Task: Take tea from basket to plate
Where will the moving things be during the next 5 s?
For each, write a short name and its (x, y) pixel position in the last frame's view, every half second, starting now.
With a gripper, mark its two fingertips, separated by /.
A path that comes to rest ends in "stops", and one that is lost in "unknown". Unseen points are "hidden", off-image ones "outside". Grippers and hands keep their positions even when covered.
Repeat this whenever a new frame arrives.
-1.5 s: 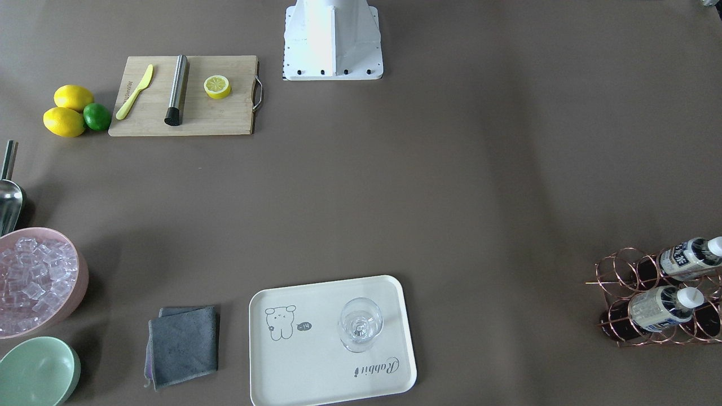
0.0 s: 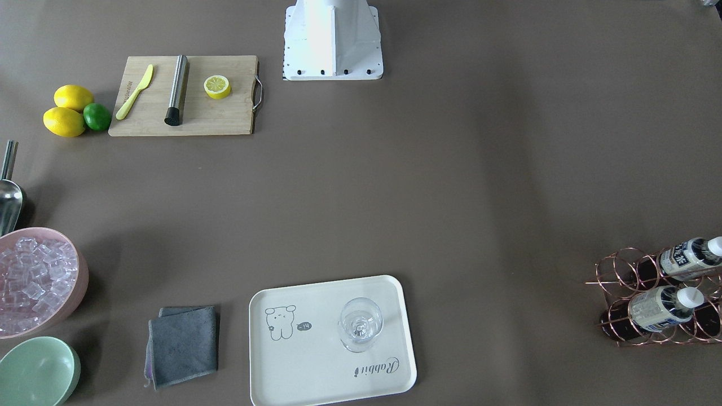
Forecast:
robot's right gripper: outside outside outside outside outside outside outside outside (77, 189)/(42, 227) (147, 173)/(125, 215) (208, 170)/(194, 213)

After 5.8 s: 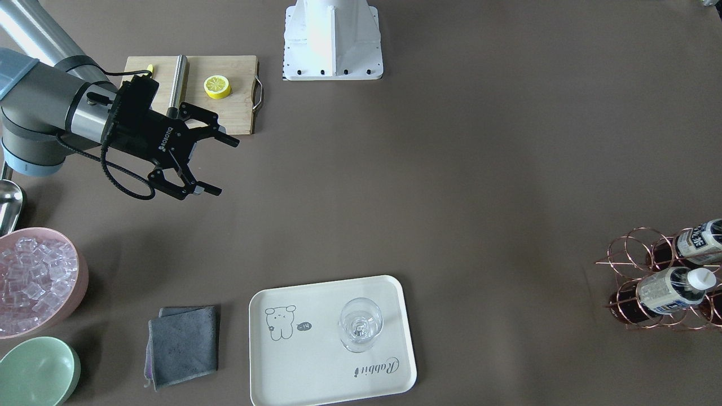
copper wire basket: (677, 280) (591, 223) (505, 167) (429, 129) (376, 137) (355, 143) (352, 147) (349, 152) stops
white-capped tea bottle: (661, 294) (564, 233) (467, 172) (383, 134) (330, 151) (309, 160) (307, 165) (304, 170) stops
white-capped tea bottle: (696, 245) (605, 192) (515, 138) (434, 104) (378, 115) (357, 122) (353, 127) (350, 132) stops
white-capped tea bottle: (720, 304) (635, 248) (550, 191) (474, 152) (418, 156) (397, 160) (393, 164) (389, 169) stops
robot's left gripper: outside (702, 185)/(709, 195) (559, 97)/(559, 106) (439, 59)/(439, 67) (374, 70)/(374, 79) (358, 82)/(359, 91) (353, 94)/(353, 103) (348, 107)/(348, 115) stops
robot's right gripper: (238, 147)/(222, 191) (237, 145)/(219, 190) (238, 145)/(219, 189) (235, 145)/(217, 189) (233, 145)/(215, 190) (227, 148)/(210, 192) (228, 147)/(211, 190) (233, 145)/(216, 188) (261, 130)/(249, 173) (281, 123)/(272, 166) (298, 129)/(289, 171)

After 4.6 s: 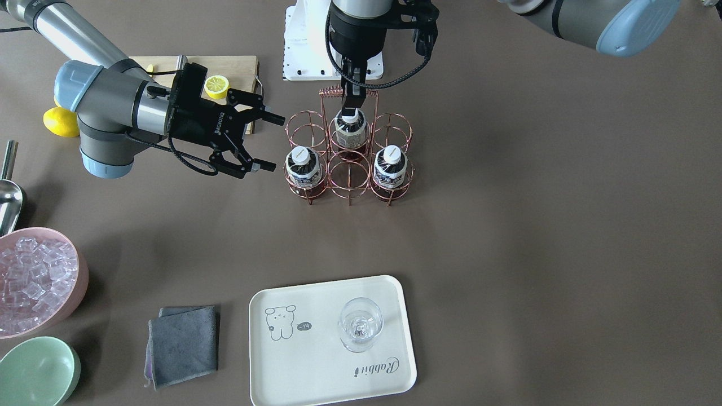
copper wire basket: (349, 153) (349, 153) (349, 153) (349, 153) (348, 155) (346, 158) (343, 162) (340, 162) (337, 161) (342, 159) (363, 163)
white-capped tea bottle: (303, 170) (303, 170) (303, 170) (303, 170) (303, 172) (301, 175) (299, 177) (296, 170) (293, 159) (273, 222) (256, 286)
white-capped tea bottle: (350, 132) (350, 132) (350, 132) (350, 132) (349, 134) (346, 137) (344, 141) (341, 141) (339, 140) (344, 138) (366, 142)
white-capped tea bottle: (389, 170) (389, 170) (389, 170) (389, 170) (388, 172) (387, 176) (385, 180) (382, 180) (379, 180) (386, 179) (409, 184)
robot's left gripper: (348, 107)/(348, 116) (349, 107)/(349, 116) (349, 107)/(349, 116) (349, 106)/(349, 115) (349, 106)/(349, 115) (349, 106)/(349, 115) (349, 106)/(349, 114) (348, 106)/(349, 114) (348, 106)/(349, 114) (350, 106)/(350, 114) (375, 100)/(376, 109)
robot's right gripper: (285, 124)/(276, 166) (300, 130)/(292, 172) (310, 131)/(302, 173) (311, 136)/(303, 174) (310, 142)/(301, 179) (314, 150)/(308, 174) (312, 155)/(307, 172) (308, 148)/(303, 166) (304, 126)/(298, 145) (281, 181)/(271, 201) (263, 274)/(248, 293)

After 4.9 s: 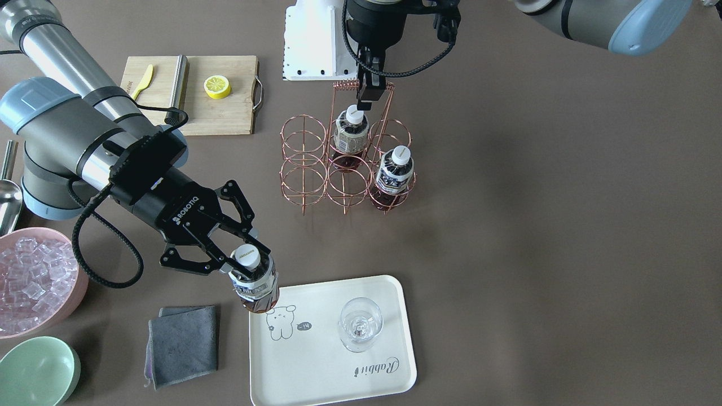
copper wire basket: (347, 157) (414, 182) (481, 208) (543, 237) (599, 269) (656, 302) (690, 312) (700, 311) (703, 316) stops
white-capped tea bottle: (255, 280) (259, 306) (262, 331) (267, 341) (273, 339) (278, 336) stops
white-capped tea bottle: (350, 136) (418, 161) (486, 185) (550, 214) (609, 245) (667, 276) (702, 285) (711, 284) (711, 290) stops
white-capped tea bottle: (393, 177) (462, 207) (532, 237) (591, 267) (642, 298) (693, 329) hidden hidden hidden hidden hidden
robot's left gripper: (364, 102)/(365, 110) (427, 102)/(428, 111) (515, 145)/(516, 155) (684, 226)/(691, 238) outside outside outside outside outside outside outside
robot's right gripper: (267, 256)/(253, 275) (265, 309)/(246, 325) (264, 333)/(243, 347) (267, 332)/(247, 344) (276, 325)/(257, 338) (278, 324)/(259, 337) (294, 306)/(247, 337) (277, 315)/(225, 355) (219, 314)/(173, 357) (202, 290)/(162, 329) (167, 281)/(124, 318)

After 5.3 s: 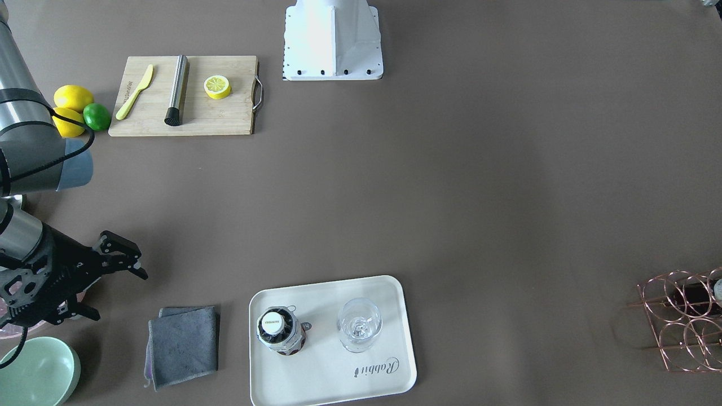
robot's left gripper: outside outside outside outside/(703, 160) outside/(705, 148) outside/(716, 142) stops
robot's right gripper: (145, 277)/(102, 314) (91, 237)/(44, 268) (35, 180)/outside outside outside outside outside stops

